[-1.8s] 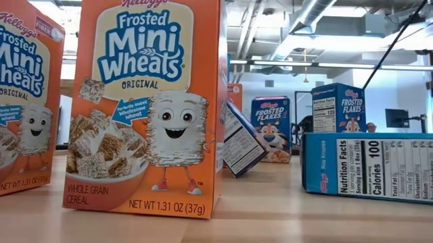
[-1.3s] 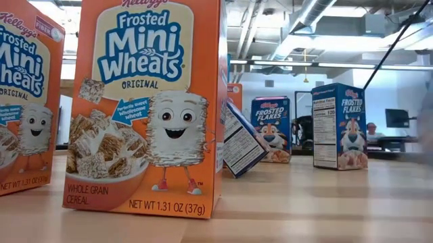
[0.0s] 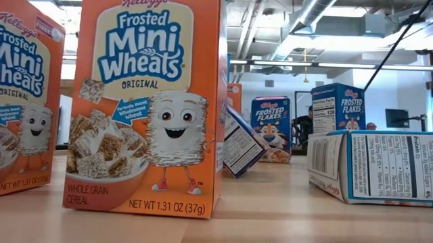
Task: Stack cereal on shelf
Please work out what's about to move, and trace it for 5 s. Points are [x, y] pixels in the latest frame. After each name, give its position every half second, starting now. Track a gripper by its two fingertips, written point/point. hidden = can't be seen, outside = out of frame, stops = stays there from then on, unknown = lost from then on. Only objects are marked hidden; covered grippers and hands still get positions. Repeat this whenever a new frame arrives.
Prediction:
light blue Rice Krispies box: [382, 167] [381, 161] [411, 130] [424, 140] [425, 144] [425, 144] [424, 144] [419, 136] [413, 105] [374, 54] [326, 39]
dark blue Frosted Flakes box: [227, 137] [214, 152] [211, 155] stops
robot's right gripper: outside outside outside outside outside outside outside/[418, 117] outside/[422, 120] outside/[420, 76] [360, 18]/[360, 19] [324, 5]/[324, 5]

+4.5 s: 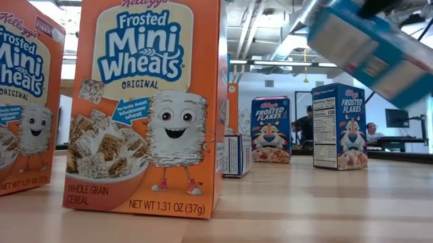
light blue Rice Krispies box: [374, 54] [326, 39] [306, 34] [287, 28] [287, 32] [282, 28] [281, 27] [272, 19] [241, 4] hidden hidden
robot's left gripper: outside outside outside outside [251, 9]/outside [257, 20]/outside [260, 13]/outside outside outside [205, 22]/[205, 18] [205, 52]/[204, 49]
robot's right gripper: [360, 18]/[360, 19] [324, 5]/[324, 5] outside outside outside outside outside outside outside outside outside

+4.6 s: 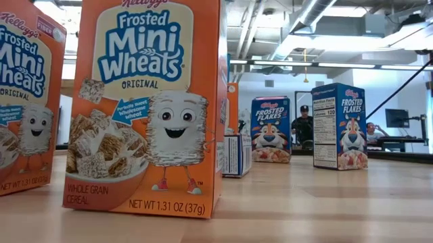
robot's left gripper: [203, 34]/[202, 30] [204, 50]/[203, 47] [206, 43]/[205, 39] [208, 51]/[206, 47] [208, 53]/[207, 49] [210, 54]/[207, 52] [210, 56]/[206, 52] [203, 55]/[199, 52] [189, 23]/[188, 16] [183, 10]/[181, 1] [183, 9]/[181, 2]
robot's right gripper: outside outside outside outside outside outside outside outside [246, 31]/[248, 32] [229, 63]/[230, 63] [233, 67]/[233, 68]

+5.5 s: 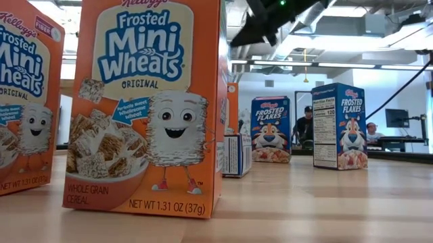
robot's left gripper: [183, 9]/[181, 2] [183, 10]/[181, 2] [183, 9]/[180, 1] outside [160, 30]/[152, 17] [177, 59]/[179, 48] [177, 90]/[180, 90] [178, 96]/[182, 95] [178, 100]/[180, 99] [175, 69]/[175, 65] [183, 12]/[181, 6]
robot's right gripper: [229, 44]/[230, 45] [221, 54]/[221, 55] [220, 52]/[221, 52] [242, 12]/[243, 13] outside outside stops

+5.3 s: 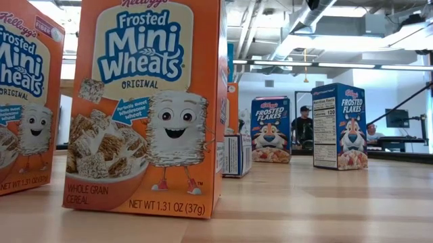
robot's left gripper: [181, 20]/[180, 15] [181, 46]/[180, 44] [184, 55]/[182, 54] [185, 56]/[182, 55] [184, 56]/[182, 55] [184, 59]/[181, 58] [189, 59]/[186, 59] [188, 60]/[184, 60] [184, 54]/[181, 55] [171, 23]/[168, 15] outside
robot's right gripper: outside [269, 1]/[269, 1] [269, 5]/[269, 6] [269, 5]/[269, 6] [269, 5]/[269, 6] [269, 5]/[269, 6] [269, 5]/[269, 6] [269, 5]/[269, 6] [269, 5]/[269, 6] [270, 8]/[270, 8] [271, 13]/[272, 14]

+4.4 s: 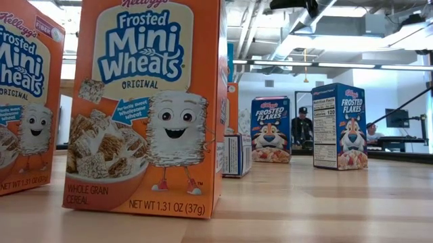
dark blue Frosted Flakes box: [211, 155] [211, 155] [211, 155] [211, 155] [211, 155] [211, 155] [213, 155] [219, 155] [222, 154] stops
orange Mini Wheats box: [216, 126] [216, 126] [216, 126] [216, 126] [216, 126] [216, 126] [217, 125] [220, 125] [225, 125] stops
robot's left gripper: [170, 30]/[169, 25] outside outside [178, 12]/outside outside [128, 44]/[160, 31] [133, 53]/[156, 41] [151, 62]/[162, 57] [172, 20]/[177, 10] [197, 10]/[200, 0] [192, 18]/[194, 12]
robot's right gripper: [269, 6]/[270, 7] [270, 11]/[271, 12] [275, 19]/[275, 20] [275, 20]/[275, 20] [276, 21]/[276, 21] [280, 26]/[280, 27] stops

